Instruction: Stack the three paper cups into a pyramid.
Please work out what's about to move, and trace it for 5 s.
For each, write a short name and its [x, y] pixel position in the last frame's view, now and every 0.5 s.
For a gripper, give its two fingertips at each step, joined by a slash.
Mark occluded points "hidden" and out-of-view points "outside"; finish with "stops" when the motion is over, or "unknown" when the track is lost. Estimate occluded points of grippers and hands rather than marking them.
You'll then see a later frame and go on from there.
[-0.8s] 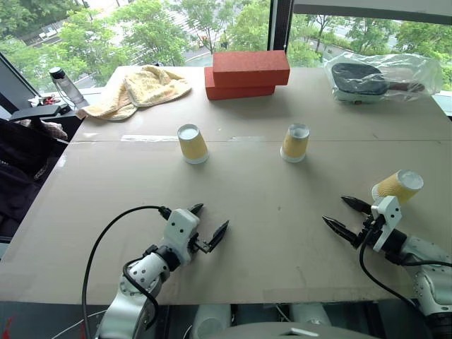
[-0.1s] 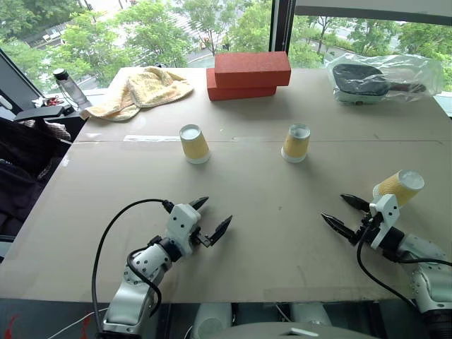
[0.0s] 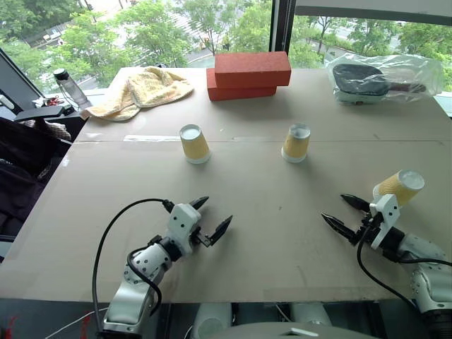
yellow paper cup: [398, 189] [398, 189] [398, 189] [381, 191] [338, 196] [295, 201] [278, 200] [261, 199] stops
yellow paper cup: [295, 143] [295, 143] [295, 143] [295, 143] [295, 143] [295, 143] [295, 143] [295, 143] [292, 142] [300, 149] [303, 177]
left gripper: [209, 196]/[233, 215] [232, 172]/[251, 197] [253, 166]/[262, 201] [257, 162]/[262, 199] [243, 164]/[251, 200] [227, 163]/[237, 197] [217, 146]/[232, 176] [207, 129]/[227, 155] [203, 132]/[224, 156] [204, 140]/[222, 166] [212, 147]/[226, 180]
right gripper: [321, 213]/[340, 194] [339, 189]/[368, 172] [373, 181]/[407, 174] [368, 181]/[401, 175] [327, 190]/[354, 178] [284, 198]/[306, 181] [282, 169]/[304, 151] [279, 140]/[303, 120] [280, 135]/[302, 121] [291, 143]/[312, 131] [294, 174]/[314, 157]

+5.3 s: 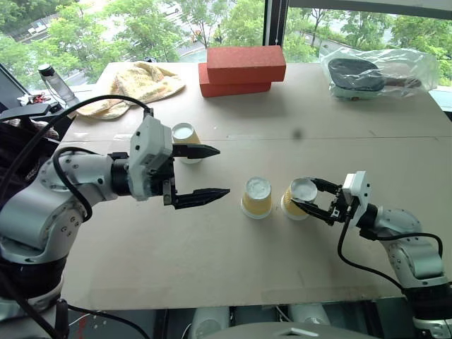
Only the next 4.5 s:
yellow paper cup: [299, 199] [293, 203] stops
yellow paper cup: [193, 143] [193, 143] [193, 143] [193, 143] [193, 143] [195, 142] [210, 145] [243, 159] [275, 173] [289, 177]
left gripper: [220, 152]/[230, 190] [220, 150]/[230, 189] [210, 145]/[224, 179] [171, 129]/[198, 143] [171, 130]/[200, 139] [182, 122]/[209, 128] [201, 127]/[223, 134] [244, 139]/[259, 153] [287, 151]/[295, 173] [304, 153]/[309, 184]
right gripper: [290, 200]/[309, 179] [286, 207]/[302, 180] [291, 205]/[304, 173] [310, 181]/[322, 146] [305, 180]/[317, 147] [304, 180]/[317, 147] [308, 184]/[321, 151] [318, 193]/[330, 159] [328, 201]/[340, 166] [333, 206]/[344, 170]

